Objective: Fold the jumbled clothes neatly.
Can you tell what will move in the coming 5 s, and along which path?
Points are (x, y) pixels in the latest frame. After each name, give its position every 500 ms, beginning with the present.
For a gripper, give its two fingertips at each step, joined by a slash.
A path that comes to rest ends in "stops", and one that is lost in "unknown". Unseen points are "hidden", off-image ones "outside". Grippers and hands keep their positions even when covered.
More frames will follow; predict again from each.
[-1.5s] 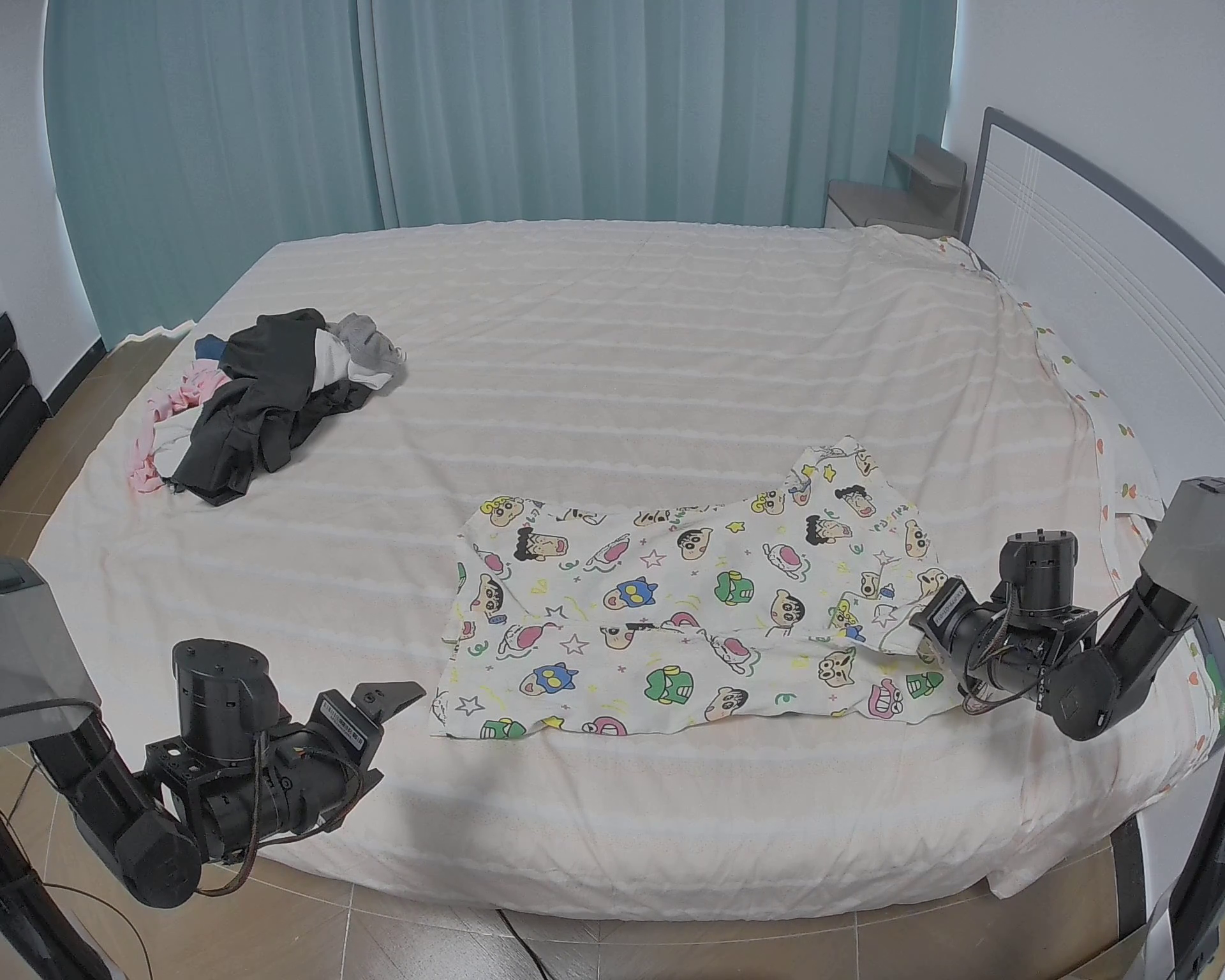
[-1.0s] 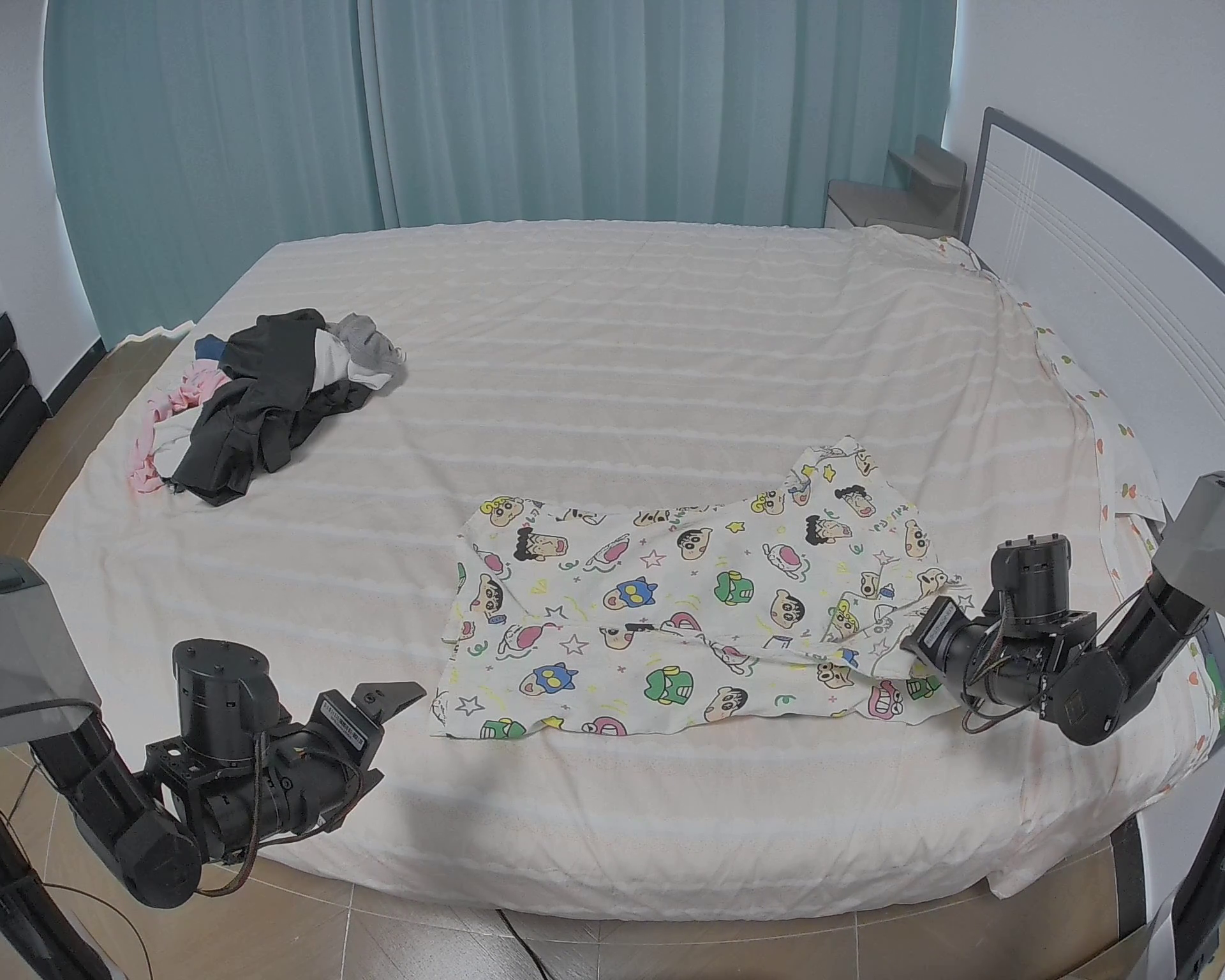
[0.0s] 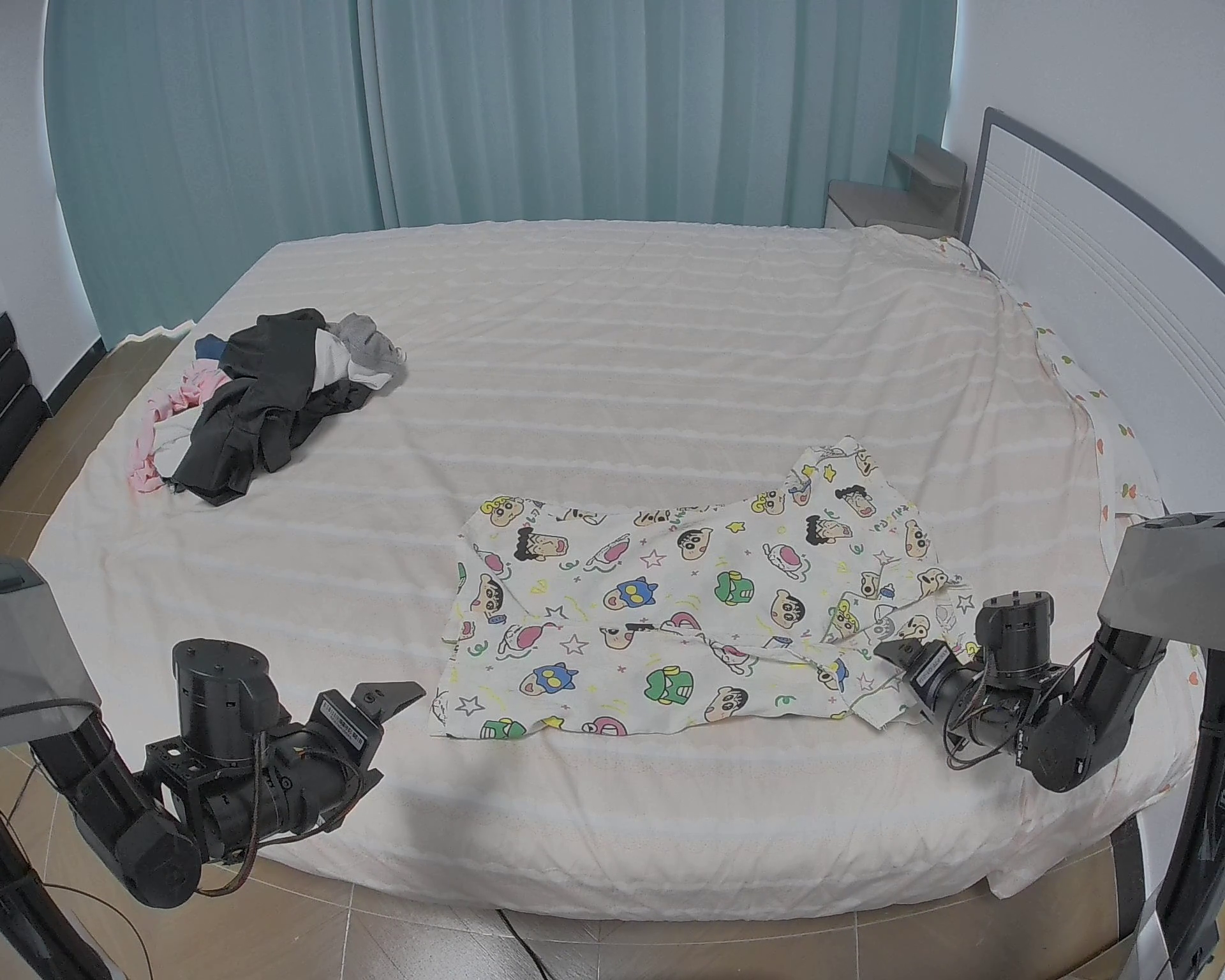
right gripper: (875, 651)/(901, 695) (885, 648)/(910, 686) (895, 646)/(919, 677) (905, 643)/(928, 668) (924, 647)/(938, 664) (942, 652)/(947, 659) (953, 674)/(957, 680) (947, 680)/(964, 696) (923, 657)/(949, 685) (894, 628)/(928, 668) (865, 612)/(905, 664)

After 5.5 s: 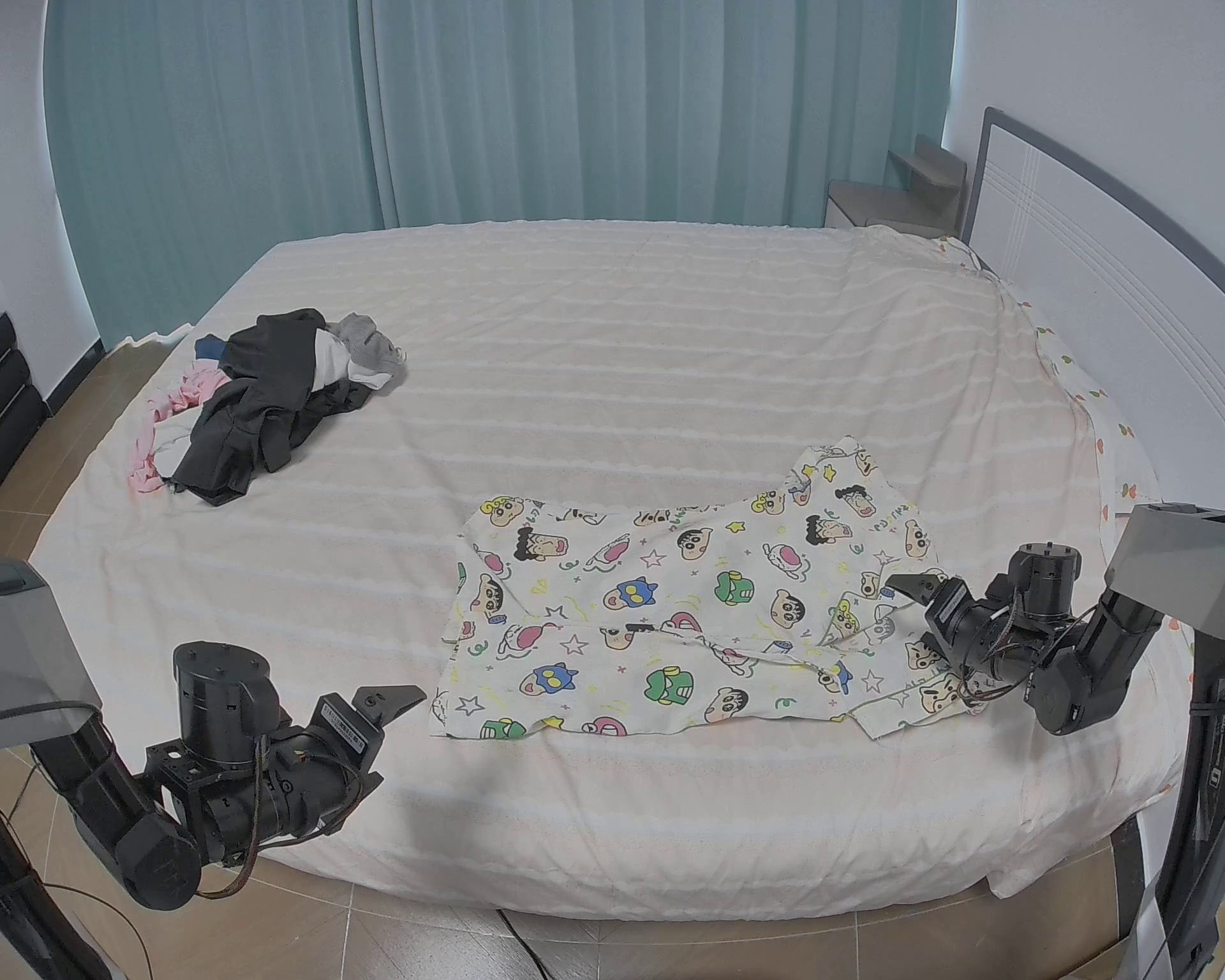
white cartoon-print shirt: (712, 614) (712, 614) (715, 654) (722, 711) (723, 728) (723, 728) (723, 725) stops
left gripper: (425, 695)/(383, 777) (427, 695)/(385, 777) (428, 695)/(385, 777) (429, 670)/(385, 753) (439, 634)/(403, 688) (469, 627)/(437, 667) (502, 628)/(473, 658) (522, 607)/(489, 642) (506, 607)/(491, 625) (476, 597)/(474, 603) (465, 583)/(463, 589)
right gripper: (884, 582)/(921, 637) (936, 597)/(967, 662) (946, 594)/(973, 656) (944, 600)/(974, 661) (938, 604)/(968, 664) (905, 651)/(939, 697) (865, 708)/(905, 739) (854, 719)/(896, 739) (871, 698)/(909, 714) (902, 616)/(929, 640) (892, 561)/(915, 585)

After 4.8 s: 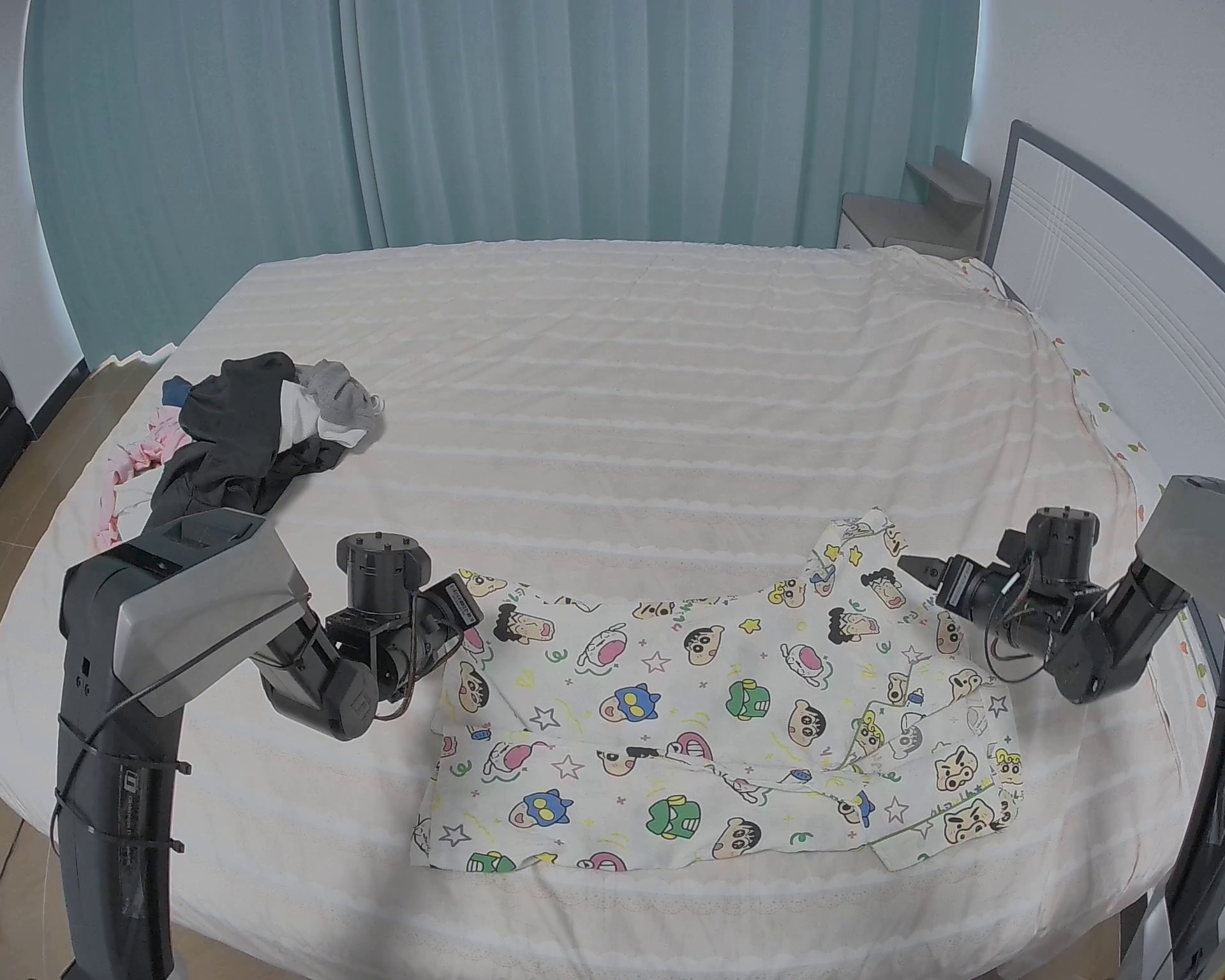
white cartoon-print shirt: (720, 718) (719, 717) (718, 716) (718, 716) (719, 714) (719, 713) (720, 715) (720, 731) (717, 747) stops
left gripper: (467, 584)/(465, 590) (461, 582)/(459, 588) (455, 581)/(453, 587) (449, 580)/(447, 586) (448, 581)/(446, 586) (446, 581)/(444, 587) (446, 586)/(444, 592) (448, 612)/(446, 618) (454, 656)/(452, 662) (462, 678)/(459, 686) (465, 680)/(462, 690)
right gripper: (898, 561)/(925, 586) (885, 562)/(900, 584) (872, 562)/(875, 583) (865, 563)/(860, 581) (885, 562)/(882, 576) (905, 561)/(905, 571) (925, 565)/(926, 570) (938, 615)/(940, 619) (943, 682)/(945, 686) (943, 719)/(953, 719) (941, 738)/(964, 731)

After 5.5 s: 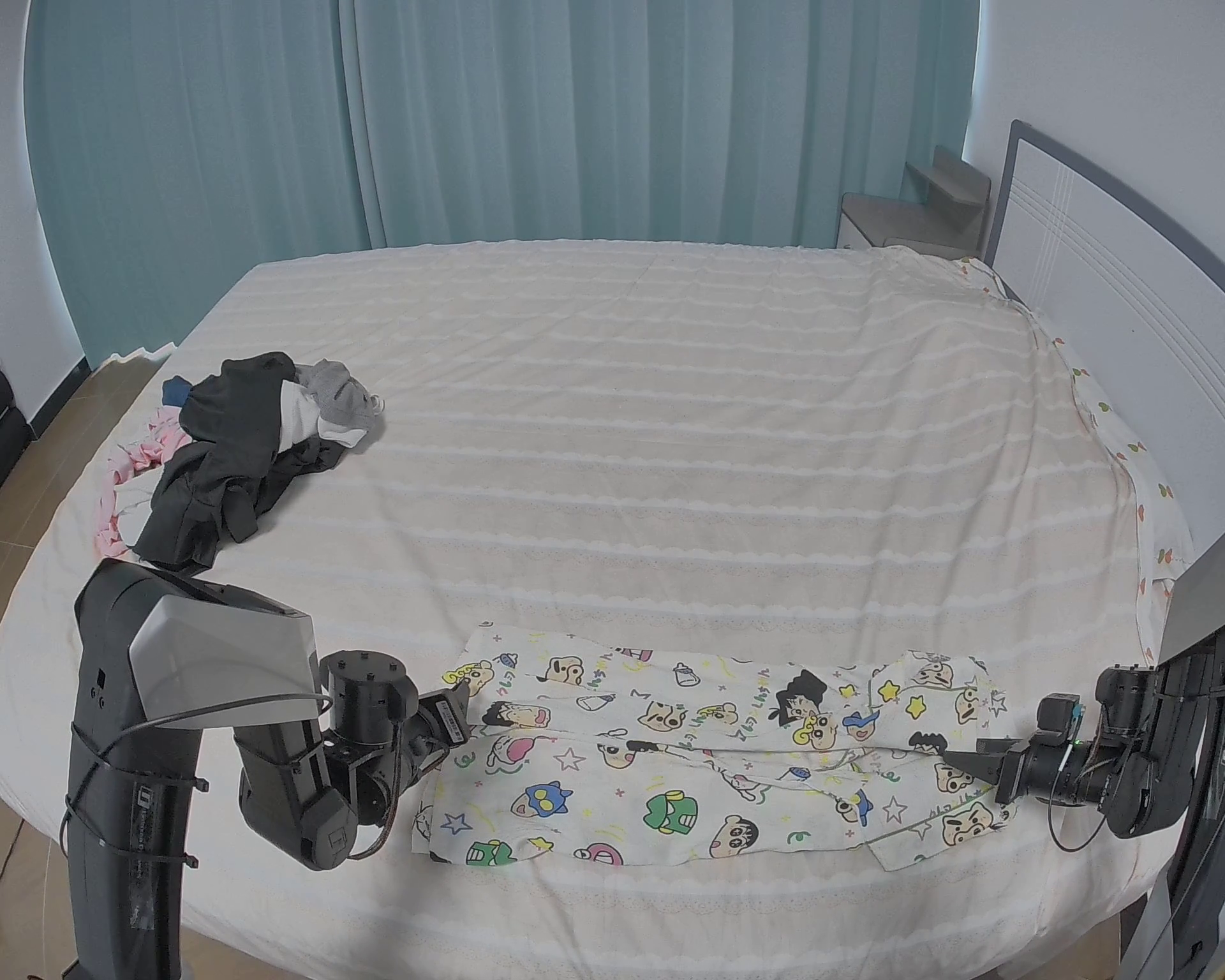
left gripper: (469, 681)/(465, 695) (455, 663)/(443, 717) (411, 643)/(395, 703) (395, 639)/(374, 702) (400, 657)/(375, 720) stops
right gripper: (940, 756)/(976, 743) (967, 733)/(1008, 717) (962, 683)/(1003, 680) (900, 667)/(945, 666) (861, 712)/(911, 701) (882, 707)/(904, 699) (896, 718)/(902, 712) (901, 752)/(909, 745) (890, 724)/(924, 712) (900, 651)/(928, 666) (905, 662)/(930, 672)

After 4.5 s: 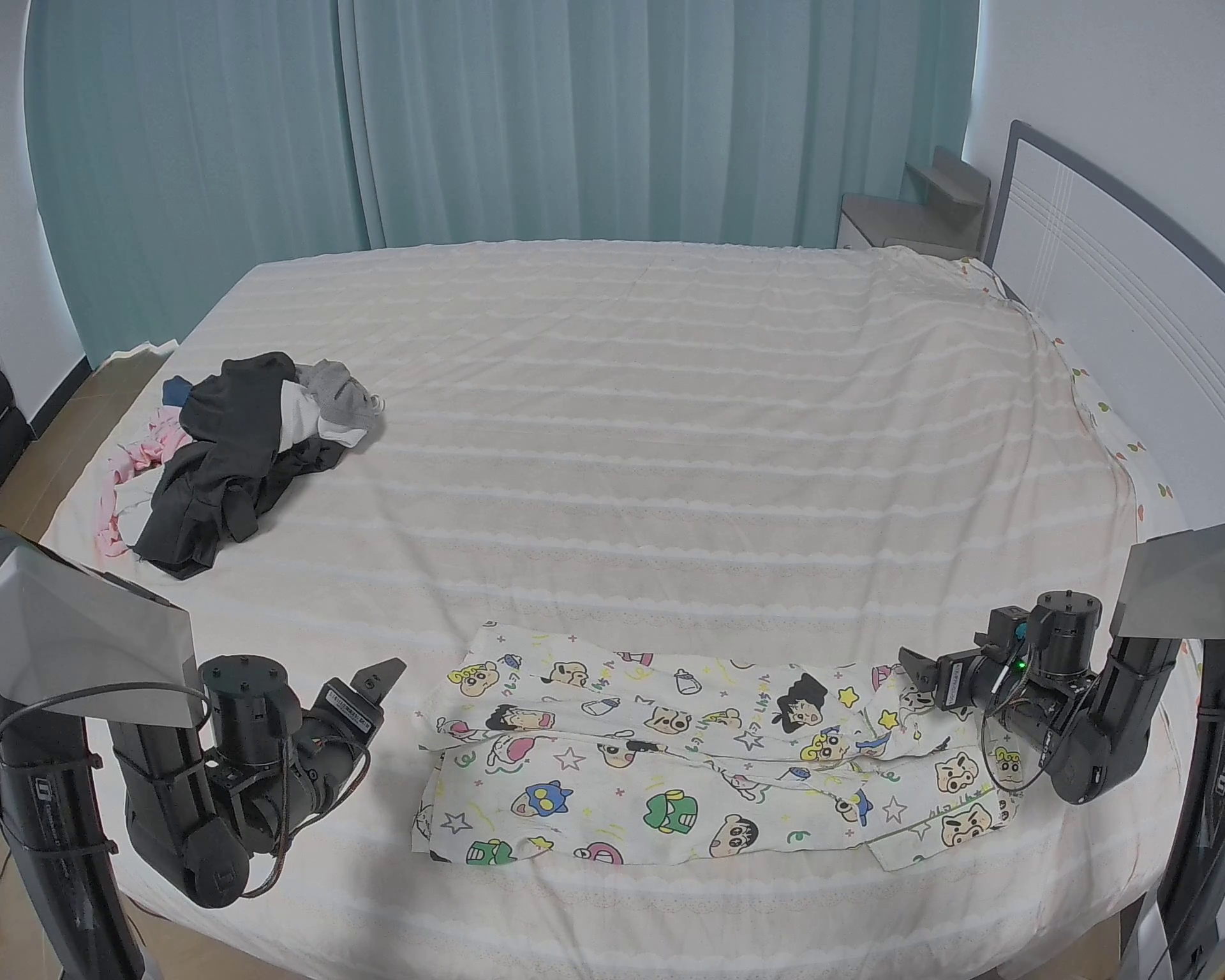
right gripper: (900, 651)/(928, 666) (905, 662)/(930, 672) (923, 671)/(939, 675) (950, 678)/(954, 676) (947, 653)/(963, 657) (919, 624)/(953, 639) (859, 680)/(903, 687) (847, 718)/(873, 731) (855, 710)/(881, 723) (860, 691)/(889, 704) (856, 693)/(884, 704)

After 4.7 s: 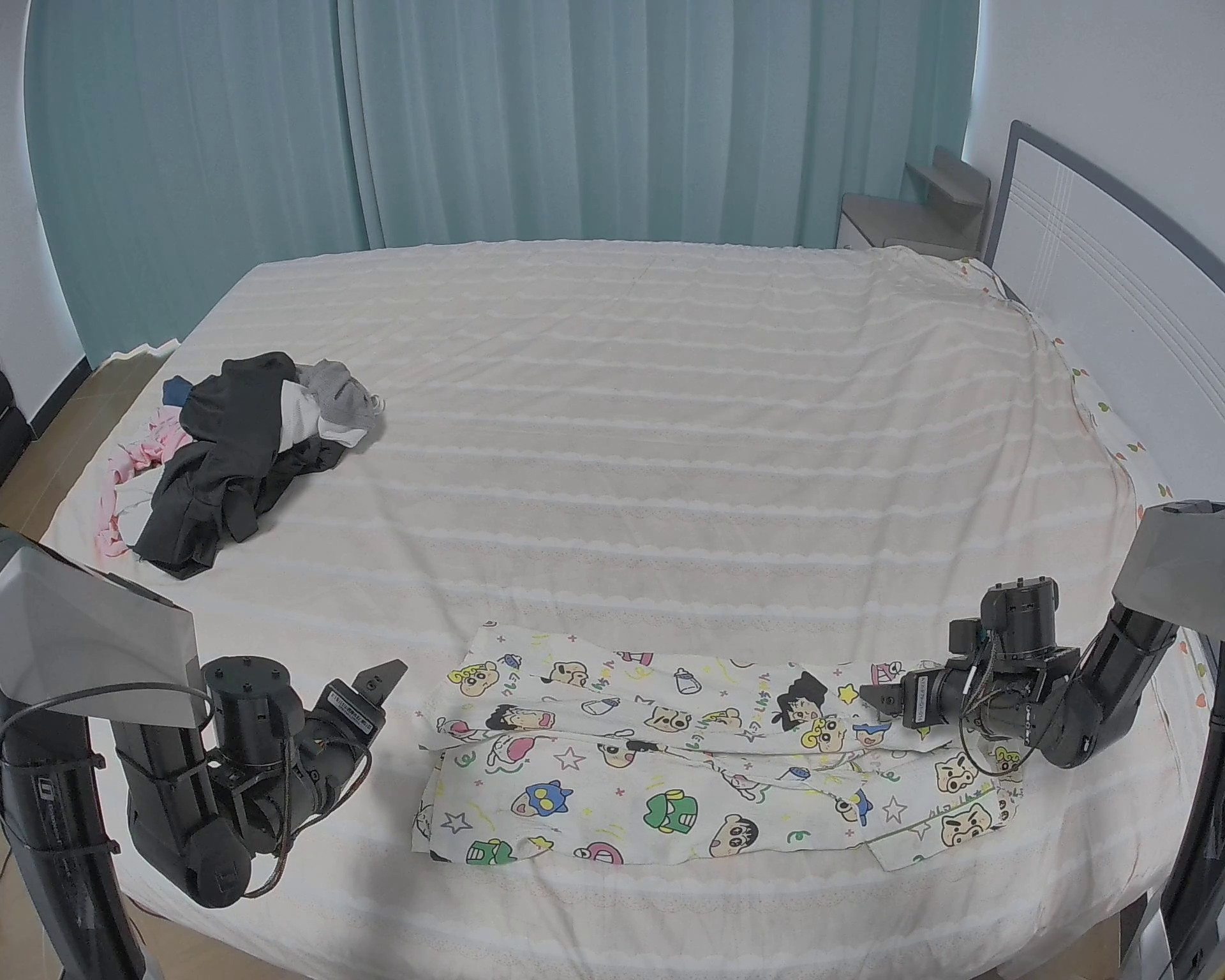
right gripper: (857, 689)/(886, 702) (855, 695)/(883, 704) (852, 701)/(879, 706) (838, 702)/(871, 706) (819, 683)/(862, 693) (814, 643)/(860, 663) (806, 614)/(856, 643) (810, 628)/(863, 653) (825, 647)/(875, 666) (836, 647)/(881, 666) (872, 656)/(902, 670)

